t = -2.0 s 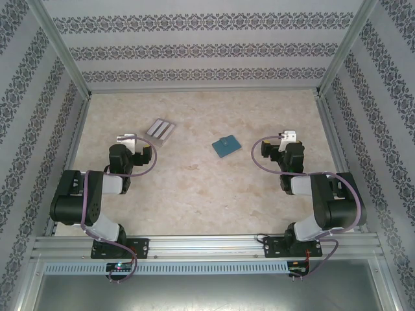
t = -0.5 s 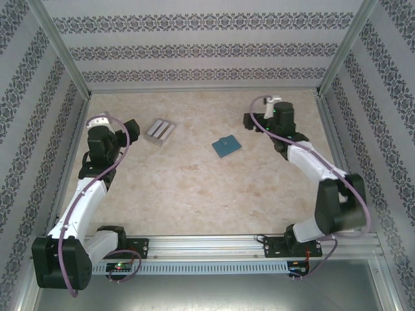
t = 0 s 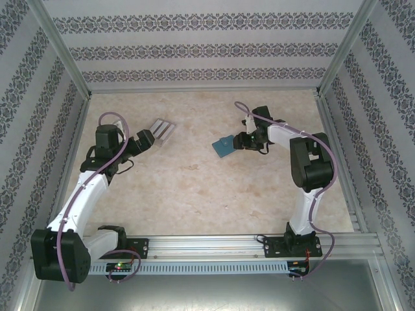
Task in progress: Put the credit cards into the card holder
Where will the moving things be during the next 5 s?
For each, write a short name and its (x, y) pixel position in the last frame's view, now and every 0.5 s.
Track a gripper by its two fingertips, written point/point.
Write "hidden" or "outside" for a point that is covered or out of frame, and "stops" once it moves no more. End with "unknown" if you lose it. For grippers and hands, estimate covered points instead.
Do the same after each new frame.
teal card holder: (226, 146) (220, 146) (220, 146) (211, 155) (189, 169) (191, 169) (195, 171) (196, 176) (194, 184) (193, 189) (193, 189)
robot's left gripper: (134, 146)/(151, 137) (139, 154)/(156, 145) (143, 157)/(159, 147) (146, 169)/(162, 158) (158, 181)/(174, 172) (176, 169)/(188, 165) (191, 175)/(193, 175) (186, 192)/(189, 191) (175, 175)/(188, 172) (167, 132)/(182, 137) (166, 128)/(174, 133)
robot's right gripper: (235, 146)/(244, 147) (220, 152)/(225, 152) (219, 137)/(230, 136) (211, 156)/(221, 154) (193, 170)/(203, 169) (197, 164)/(209, 166) (200, 168)/(207, 170) (197, 186)/(203, 187) (213, 170)/(224, 172) (242, 163)/(254, 166) (250, 170)/(262, 174)

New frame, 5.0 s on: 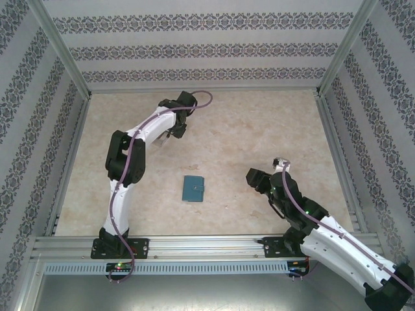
clear card rack: (160, 133) (164, 135) (213, 150) (213, 150) (213, 150) (213, 150) (218, 150) (224, 150) stops
robot's left gripper: (166, 128)/(174, 133) (172, 132)/(175, 134) (213, 149)/(217, 155) (187, 145)/(198, 159) (188, 163)/(203, 167) (196, 163)/(208, 162) (202, 147)/(211, 145) (202, 150)/(212, 148) (207, 146)/(212, 145) (202, 149)/(209, 146) (205, 146)/(213, 142)
robot's right gripper: (250, 170)/(262, 174) (251, 171)/(262, 175) (270, 161)/(283, 168) (256, 152)/(270, 158) (218, 133)/(230, 134) (208, 138)/(219, 138) (223, 150)/(234, 151) (234, 146)/(249, 149) (244, 144)/(255, 153) (239, 140)/(248, 151) (238, 142)/(245, 152)

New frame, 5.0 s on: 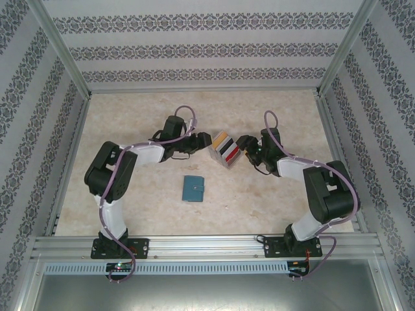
clear card rack: (225, 149) (227, 151) (228, 153) (228, 153) (229, 153) (231, 152) (233, 151) stops
orange credit card: (219, 140) (219, 146) (219, 152) (219, 152) (219, 152) hidden hidden hidden hidden hidden hidden
robot's left gripper: (205, 146)/(212, 142) (212, 151)/(219, 145) (215, 154)/(223, 148) (179, 157)/(194, 154) (157, 165)/(174, 165) (151, 165)/(170, 165) (152, 166)/(171, 168) (166, 170)/(181, 173) (173, 185)/(184, 184) (179, 192)/(191, 190) (192, 190)/(192, 190)
robot's right gripper: (238, 142)/(245, 152) (233, 139)/(239, 149) (232, 137)/(240, 145) (221, 148)/(234, 148) (224, 154)/(237, 151) (228, 150)/(240, 145) (232, 147)/(241, 143) (234, 146)/(239, 143) (232, 145)/(241, 142) (224, 154)/(235, 150) (224, 170)/(234, 169)

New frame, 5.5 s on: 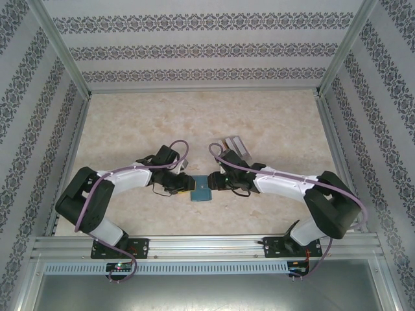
robot's left gripper: (189, 191)/(195, 189) (190, 191)/(194, 190) (187, 188)/(194, 186) (186, 189)/(193, 187) (190, 184)/(191, 184) (193, 185)/(194, 184) (193, 185)/(193, 185) (188, 188)/(199, 185) (184, 182)/(197, 176) (185, 182)/(197, 177) (186, 179)/(192, 177)
robot's right gripper: (210, 183)/(218, 183) (205, 188)/(211, 188) (202, 186)/(206, 187) (200, 186)/(202, 186) (204, 186)/(209, 187) (195, 181)/(203, 182) (203, 182)/(204, 182) (210, 184)/(210, 184) (208, 179)/(208, 179) (203, 175)/(203, 175) (204, 174)/(204, 174)

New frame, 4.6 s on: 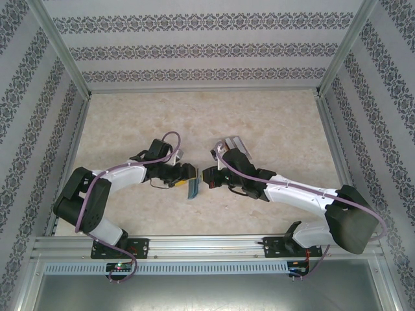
clear card rack: (234, 150) (234, 150) (234, 150) (234, 150) (234, 150) (234, 150) (234, 150) (240, 149) (246, 146) stops
orange credit card: (225, 148) (225, 148) (225, 148) (225, 148) (226, 148) (226, 148) (226, 148) hidden hidden hidden (211, 185)
robot's left gripper: (186, 181)/(196, 177) (185, 179)/(190, 177) (186, 178)/(187, 178) (187, 180)/(189, 179) (188, 181)/(189, 180) (188, 181)/(188, 180) (185, 180)/(188, 179) (181, 182)/(184, 181) (179, 182)/(182, 181) (179, 183)/(183, 182) (175, 186)/(182, 184)
robot's right gripper: (202, 174)/(202, 174) (206, 174)/(207, 174) (222, 182)/(228, 182) (219, 176)/(233, 173) (232, 147)/(247, 144) (230, 147)/(242, 144) (232, 148)/(243, 144) (239, 145)/(248, 139) (243, 141)/(243, 141) (243, 137)/(243, 137) (226, 166)/(226, 166)

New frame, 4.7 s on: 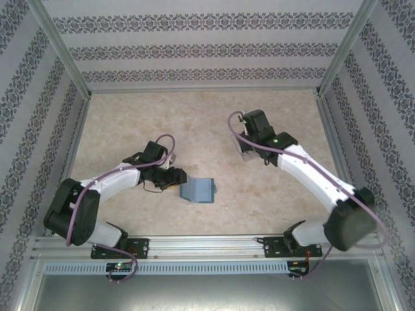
orange credit card: hidden (211, 185) (206, 188) (202, 191) stops
robot's left gripper: (177, 185)/(186, 182) (177, 188)/(179, 188) (177, 192)/(178, 192) (178, 192)/(179, 192) stops
robot's right gripper: (247, 136)/(248, 136) (213, 182)/(213, 182) (207, 187)/(207, 188) (204, 188)/(204, 188) (205, 188)/(205, 188) (203, 186)/(203, 186) (201, 187)/(202, 188) (202, 185)/(202, 186) (202, 187)/(203, 187) (202, 187)/(202, 187) (203, 191)/(206, 192)

